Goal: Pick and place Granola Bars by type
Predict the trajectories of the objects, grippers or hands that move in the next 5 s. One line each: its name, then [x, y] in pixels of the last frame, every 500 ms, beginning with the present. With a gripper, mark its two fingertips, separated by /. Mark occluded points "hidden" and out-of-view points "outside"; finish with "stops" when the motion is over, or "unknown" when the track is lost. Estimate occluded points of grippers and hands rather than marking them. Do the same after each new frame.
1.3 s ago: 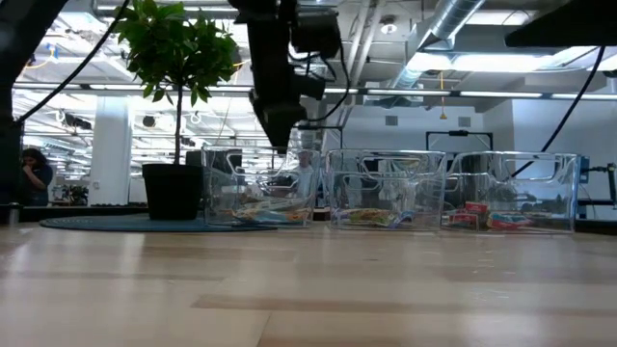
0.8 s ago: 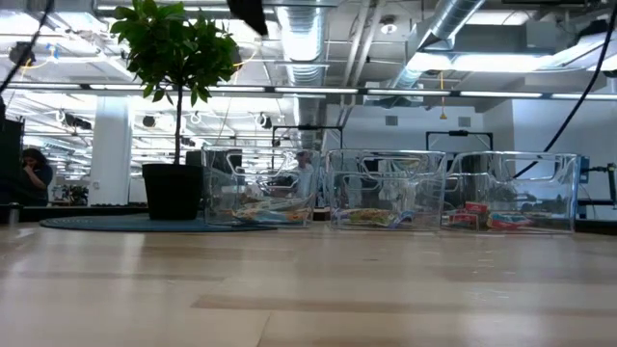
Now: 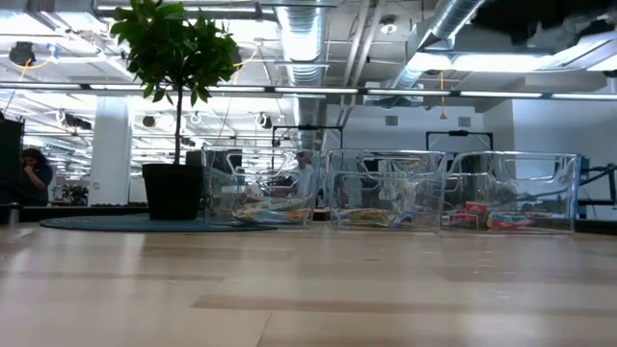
robot's left gripper: outside [159, 9]/outside [146, 16]/[136, 2] [162, 53]/[151, 41] [169, 72]/[158, 59] [168, 92]/[156, 81] [169, 105]/[157, 95] stops
robot's right gripper: [476, 9]/[471, 16] [481, 34]/[476, 40] [491, 51]/[483, 57] [488, 65]/[480, 71] [499, 54]/[489, 62] [504, 59]/[493, 67] [488, 81]/[481, 85] [491, 103]/[481, 106] [496, 65]/[486, 68] [501, 80]/[490, 82] [500, 80]/[489, 82]

